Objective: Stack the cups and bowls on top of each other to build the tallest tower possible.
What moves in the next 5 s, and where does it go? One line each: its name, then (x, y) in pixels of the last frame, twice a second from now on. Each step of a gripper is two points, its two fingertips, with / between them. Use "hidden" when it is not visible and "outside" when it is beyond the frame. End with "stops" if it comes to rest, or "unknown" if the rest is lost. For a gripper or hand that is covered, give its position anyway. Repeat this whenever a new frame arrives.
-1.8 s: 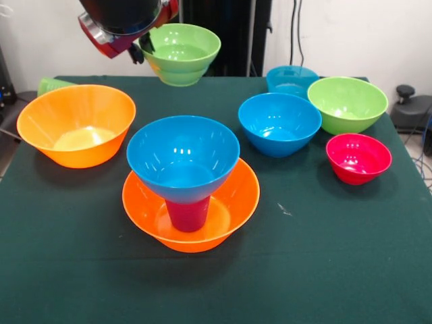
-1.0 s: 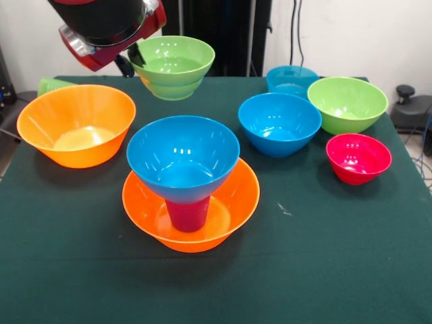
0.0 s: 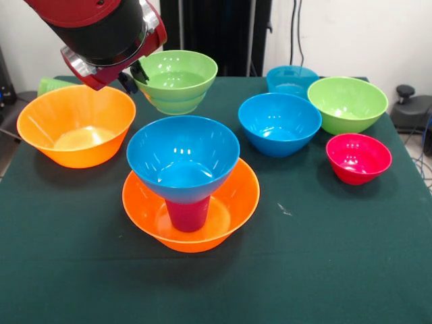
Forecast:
small green ribbed bowl: (174, 82) (174, 82) (174, 82) (177, 87) (181, 91) (181, 93) (177, 96) (174, 109) (178, 126) (182, 131) (183, 132)
gripper: (142, 86)/(142, 86) (142, 87)/(142, 87) (142, 87)/(142, 87) (143, 91)/(143, 91) (149, 96)/(149, 96) (148, 97)/(148, 97) (143, 97)/(143, 97) (140, 111)/(140, 111) (144, 131)/(144, 131) (149, 136)/(149, 136) (150, 136)/(150, 136)

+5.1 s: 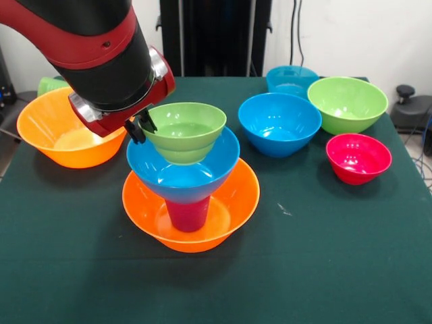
small green ribbed bowl: (184, 132) (184, 141) (182, 140) (181, 140) (181, 140) (182, 141) (184, 144) (186, 145) (188, 146) (192, 154) (194, 155)
gripper: (150, 137)/(150, 137) (151, 145)/(151, 145) (149, 144)/(149, 144) (149, 144)/(149, 144) (149, 144)/(149, 144) (151, 146)/(151, 146) (153, 149)/(153, 149) (155, 150)/(155, 150) (157, 150)/(157, 150) (161, 160)/(161, 160) (164, 162)/(164, 162)

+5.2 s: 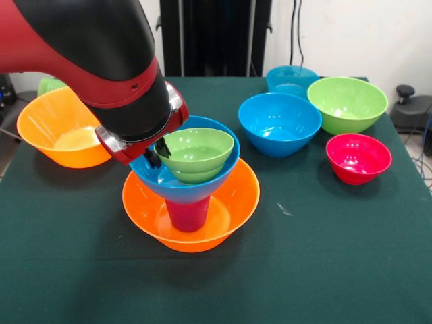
small green ribbed bowl: (194, 155) (195, 155) (195, 155) (190, 154) (183, 152) (181, 148) (179, 143) (177, 141) (178, 144) (181, 150) (183, 154)
gripper: (165, 161)/(165, 161) (166, 161)/(166, 161) (166, 161)/(166, 161) (162, 160)/(162, 160) (152, 157)/(152, 157) (151, 152)/(151, 152) (148, 146)/(148, 146) (147, 145)/(147, 145) (146, 145)/(146, 145) (149, 152)/(149, 152) (153, 158)/(153, 158)

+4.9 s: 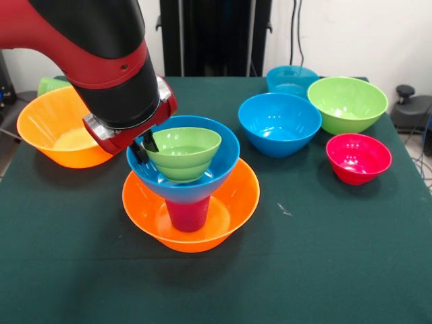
small green ribbed bowl: (183, 154) (182, 155) (182, 155) (182, 155) (182, 155) (182, 153) (183, 151) (171, 160) (175, 161) (175, 160) (178, 158)
large blue bowl: (183, 159) (183, 159) (183, 159) (183, 159) (183, 159) (183, 159) (183, 159) (172, 160) (176, 160) (176, 159) (180, 157)
gripper: (152, 157)/(152, 157) (153, 159)/(153, 159) (152, 158)/(152, 158) (152, 158)/(152, 158) (152, 158)/(152, 158) (152, 157)/(152, 157) (153, 155)/(153, 155) (163, 144)/(142, 159) (164, 142)/(141, 159) (164, 145)/(140, 161) (160, 143)/(136, 159)

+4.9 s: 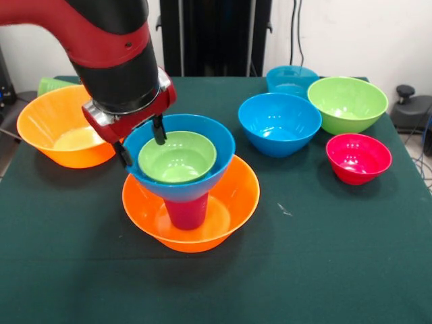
gripper: (162, 146)/(138, 162) (158, 136)/(133, 151) (157, 115)/(132, 129) (163, 103)/(138, 116) (181, 117)/(158, 131) (201, 135)/(180, 149) (211, 99)/(189, 113) outside outside outside/(231, 1) (251, 0)/(224, 5)

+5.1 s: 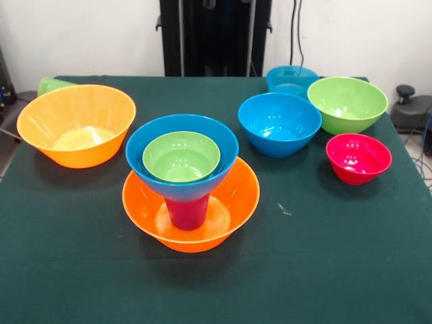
gripper: (246, 0)/(219, 5) (247, 1)/(220, 4) (269, 12)/(244, 13) (268, 21)/(242, 22) (253, 41)/(228, 41) (249, 57)/(226, 58) (243, 72)/(221, 73) (222, 59)/(199, 59) (196, 31)/(171, 28) (193, 30)/(168, 28) (175, 35)/(150, 33)

